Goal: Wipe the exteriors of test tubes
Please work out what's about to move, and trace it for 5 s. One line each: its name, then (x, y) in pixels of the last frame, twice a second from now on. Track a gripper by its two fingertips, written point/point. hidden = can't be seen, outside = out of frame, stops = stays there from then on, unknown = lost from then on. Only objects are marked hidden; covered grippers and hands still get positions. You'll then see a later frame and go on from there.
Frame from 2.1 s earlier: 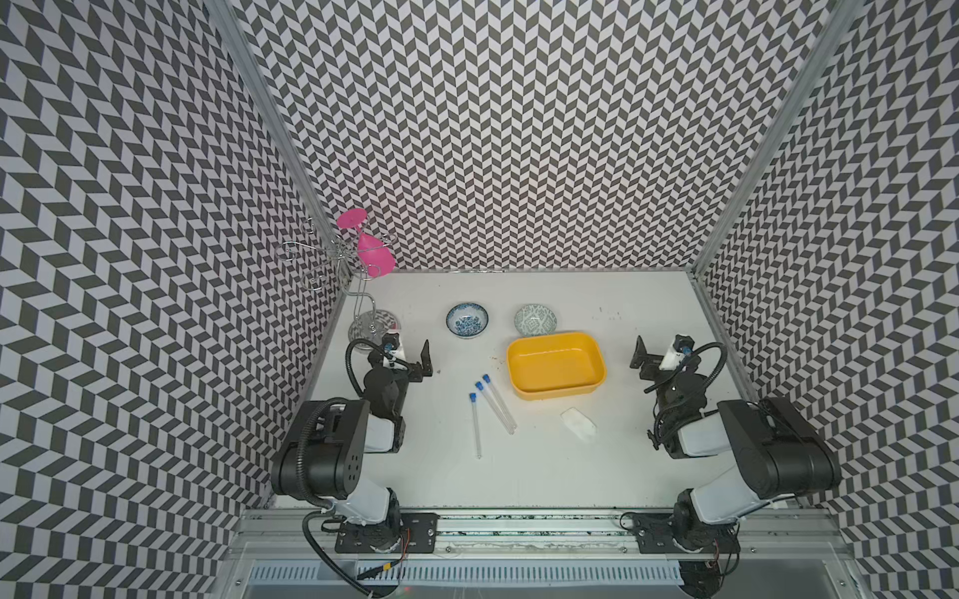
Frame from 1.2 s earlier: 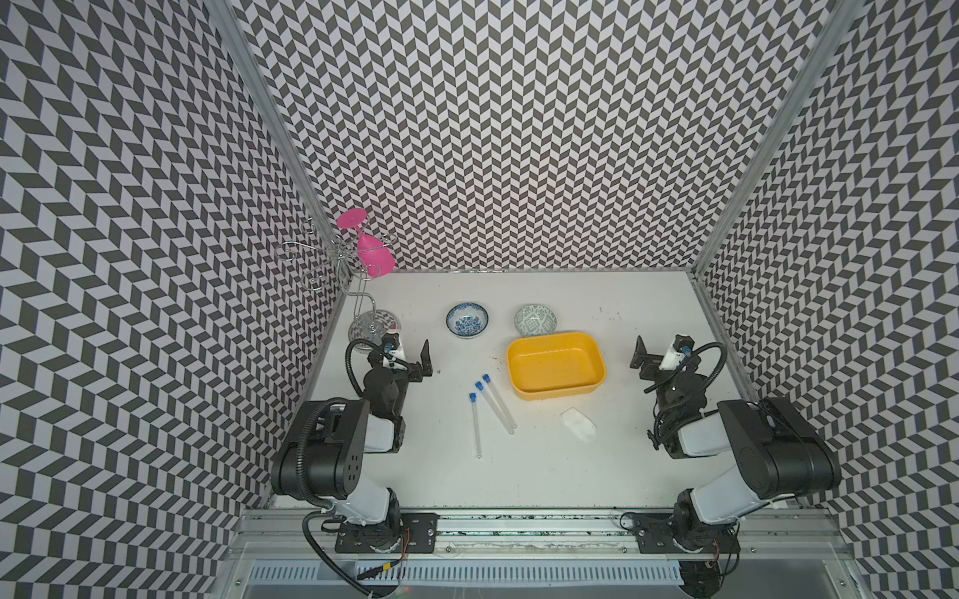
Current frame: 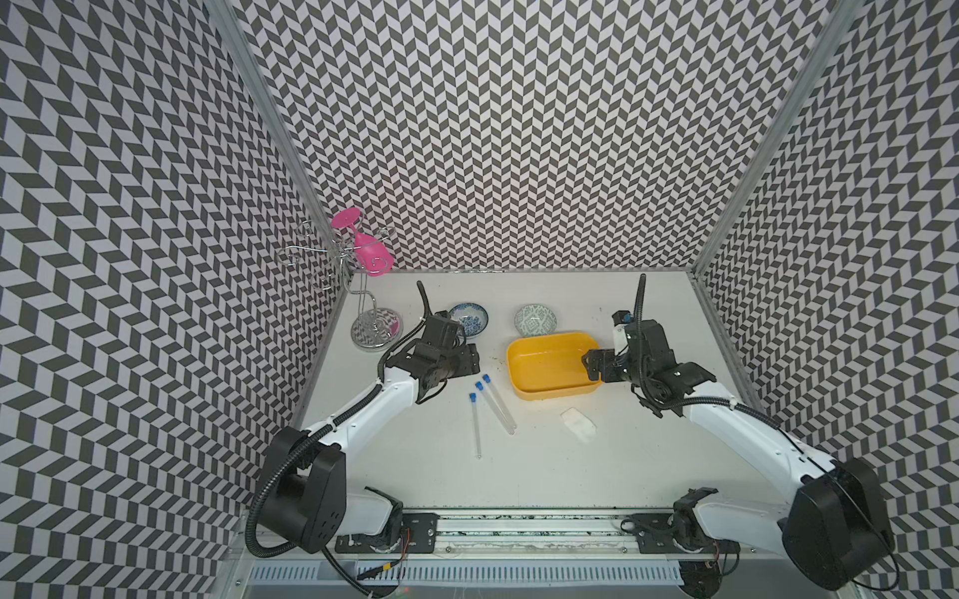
robot's left gripper: (450, 361)/(477, 356) (456, 405)/(478, 401) (464, 407)/(483, 404) (470, 399)/(480, 398) (469, 402)/(476, 402) (470, 400)/(477, 399) (468, 399)/(474, 398) (462, 395)/(469, 394) stops
robot's right gripper: (584, 358)/(617, 357) (570, 390)/(598, 387) (569, 402)/(596, 399) (572, 417)/(598, 414) (570, 429)/(595, 425) (569, 423)/(586, 420) (572, 424)/(581, 422) (561, 420)/(577, 416) (563, 425)/(576, 422) (564, 425)/(579, 421) (566, 418)/(573, 416)

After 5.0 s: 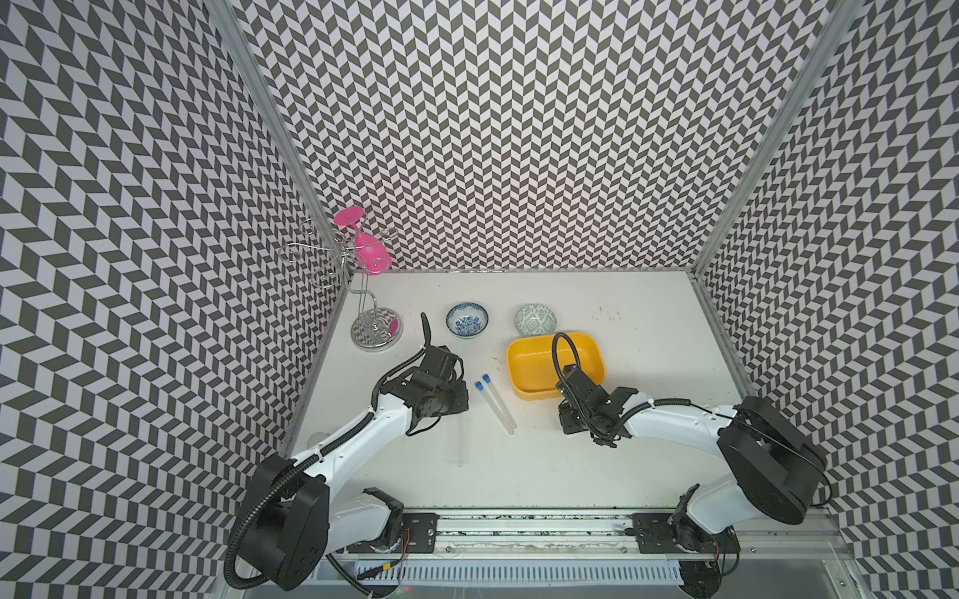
blue-capped test tube: (460, 431) (466, 422) (472, 412) stops
white wiping cloth: (569, 424) (544, 426) (518, 428) (493, 416) (485, 410) (477, 403) (473, 399) (475, 402) (475, 401) (471, 393) (474, 406)
robot's left gripper: (457, 400)/(464, 399) (457, 399)/(464, 398) (467, 380)/(473, 378) (471, 372)/(477, 369) (470, 367)/(475, 364) (468, 368)/(474, 366) (464, 368)/(468, 366) stops
robot's right gripper: (566, 418)/(573, 416) (561, 429)/(562, 429) (527, 428)/(528, 428) (495, 417)/(496, 417) (480, 415)/(481, 415) (467, 401)/(468, 401) (463, 391)/(463, 390) (479, 417)/(480, 416) (467, 398)/(467, 398) (462, 387)/(463, 386) (481, 421)/(482, 421)

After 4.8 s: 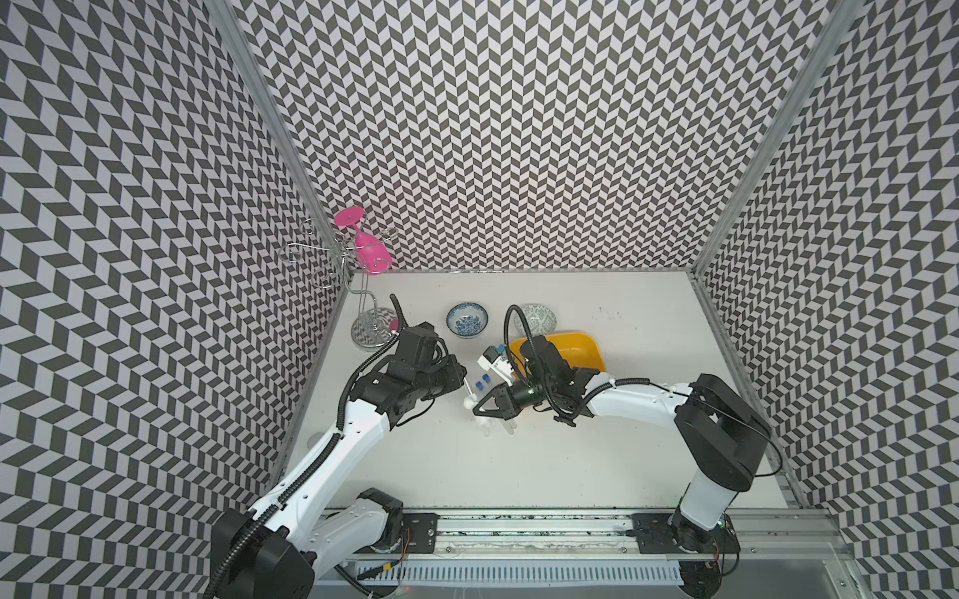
white wiping cloth: (477, 407) (471, 403) (471, 400) (479, 414) (476, 413) (471, 401) (495, 408) (519, 415) (543, 419) (559, 417) (559, 419)
robot's right gripper: (473, 412)/(474, 412) (478, 418)/(479, 418) (461, 389)/(462, 388) (477, 422)/(478, 421) (476, 421)/(476, 420) (456, 397)/(456, 397) (473, 427)/(474, 427) (509, 430)/(510, 430) (547, 426)/(548, 426) (561, 417)/(578, 414) (547, 417)/(563, 411)

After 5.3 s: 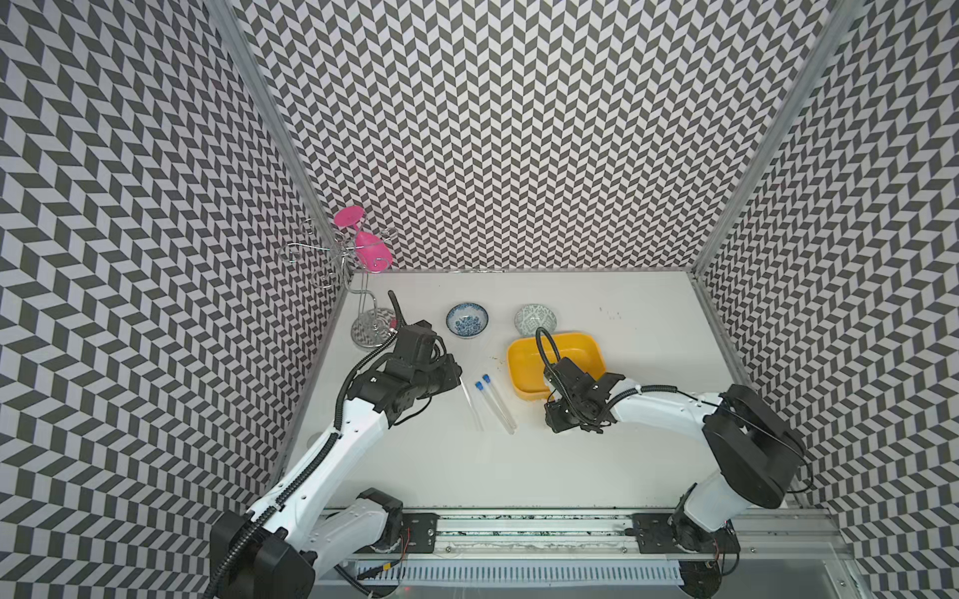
blue-capped test tube: (470, 403) (476, 398) (482, 394) (486, 389) (489, 385) stops
white wiping cloth: (557, 419) (532, 415) (508, 411) (495, 407) (491, 400) (490, 377) (489, 377) (497, 388) (495, 385) (490, 385) (490, 397)
robot's left gripper: (455, 372)/(460, 370) (456, 370)/(460, 369) (460, 370)/(464, 368) (471, 356)/(475, 354) (474, 352)/(478, 351) (472, 354)/(476, 353) (477, 348)/(480, 347) stops
robot's right gripper: (548, 421)/(559, 418) (549, 422)/(550, 422) (512, 421)/(513, 421) (493, 415)/(493, 415) (493, 411)/(493, 411) (492, 388)/(492, 389) (490, 389)/(489, 389) (499, 404)/(499, 404) (499, 388)/(499, 389) (491, 378)/(490, 379) (494, 404)/(494, 405)

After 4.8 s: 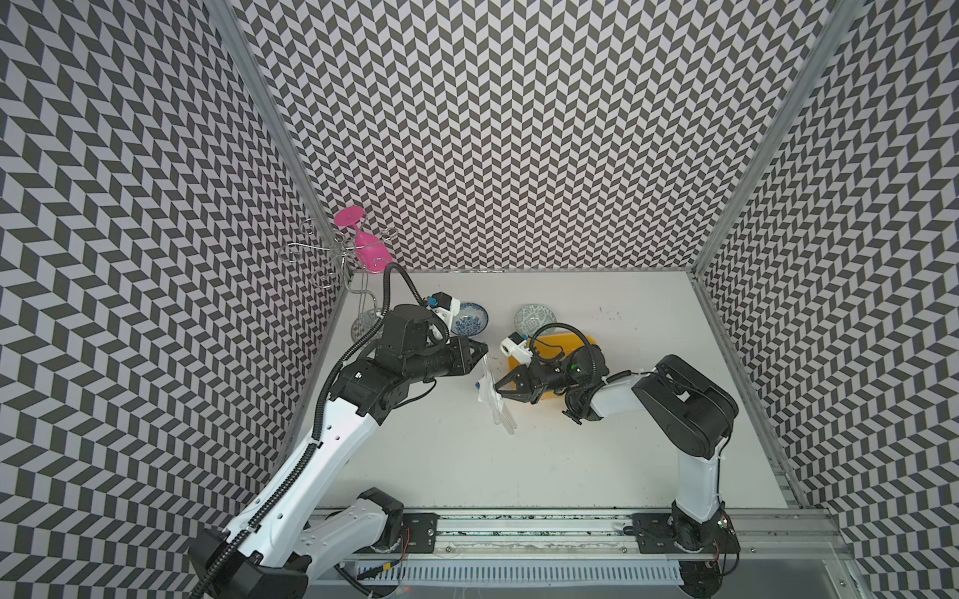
blue-capped test tube: (489, 382) (485, 379) (485, 378) (485, 378) (500, 365) (531, 361) (550, 368) stops
white wiping cloth: (489, 391) (493, 406) (484, 378) (488, 372) (534, 376) (583, 368) (608, 377) (611, 385) (604, 382) (598, 385) (601, 394)
robot's left gripper: (482, 348)/(486, 348) (481, 344)/(485, 344) (478, 343)/(482, 343) (477, 347)/(481, 346) (487, 338)/(491, 337) (542, 319)/(546, 320) (564, 337)/(568, 341) (562, 345)/(578, 358) (512, 305)/(551, 307) (463, 383)/(492, 374) (468, 395)/(491, 387)
robot's right gripper: (490, 391)/(490, 391) (494, 407)/(494, 408) (483, 371)/(482, 371) (487, 361)/(486, 362) (531, 395)/(530, 396) (579, 345)/(580, 345) (605, 383)/(606, 383) (608, 390)/(609, 391) (600, 386)/(601, 386) (594, 390)/(596, 391) (597, 398)/(598, 399)

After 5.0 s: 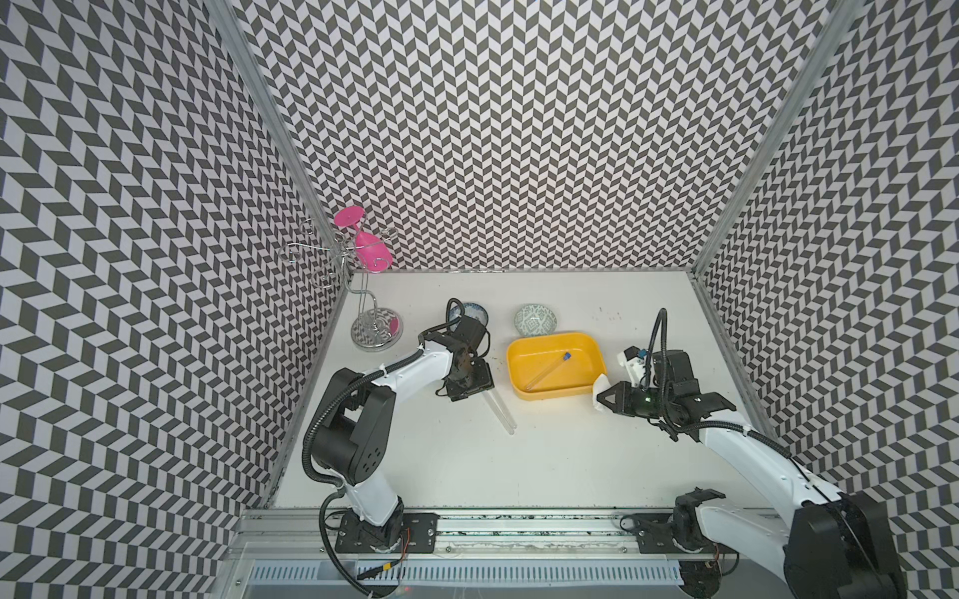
blue-capped test tube: (494, 407) (493, 410) (492, 410) (482, 414) (481, 401) (479, 393) (474, 395) (472, 396) (473, 391) stops
white wiping cloth: (601, 394) (601, 397) (600, 398) (585, 401) (530, 412) (492, 411) (480, 402) (478, 394) (474, 406) (475, 411) (466, 394)
robot's left gripper: (468, 395)/(491, 387) (472, 397)/(489, 391) (473, 396)/(483, 392) (473, 398)/(479, 396) (473, 384)/(478, 382) (471, 366)/(477, 364) (470, 369)/(475, 368) (470, 370)/(475, 369) (466, 366)/(471, 365) stops
robot's right gripper: (597, 398)/(598, 399) (597, 401)/(598, 401) (598, 403)/(599, 403) (589, 407)/(590, 407) (539, 429)/(540, 428) (490, 419)/(490, 419) (481, 412)/(481, 411) (471, 400)/(471, 400) (477, 414)/(477, 414) (475, 422)/(476, 421) (467, 400)/(467, 400)

